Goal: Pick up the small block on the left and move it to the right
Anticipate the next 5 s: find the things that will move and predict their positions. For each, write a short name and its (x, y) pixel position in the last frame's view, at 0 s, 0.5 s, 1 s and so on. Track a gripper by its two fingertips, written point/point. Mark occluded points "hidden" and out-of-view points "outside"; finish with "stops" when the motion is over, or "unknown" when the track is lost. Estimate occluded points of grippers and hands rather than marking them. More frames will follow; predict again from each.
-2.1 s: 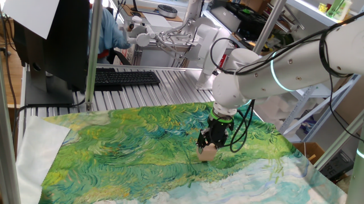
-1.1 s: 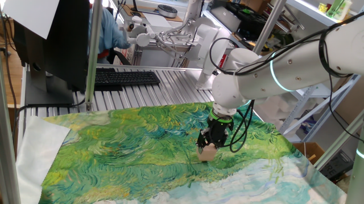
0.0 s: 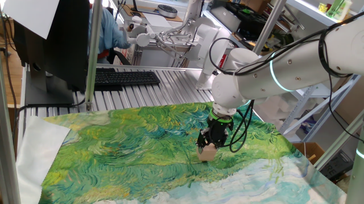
gripper: (201, 152)/(213, 152) (201, 152)/(213, 152) (201, 152)/(213, 152) (201, 152)/(213, 152) (198, 151)/(216, 151) (197, 149)/(218, 150) (197, 147)/(219, 148) (202, 143)/(224, 143) (207, 140)/(229, 140) (209, 138)/(231, 139) (210, 139)/(229, 141)

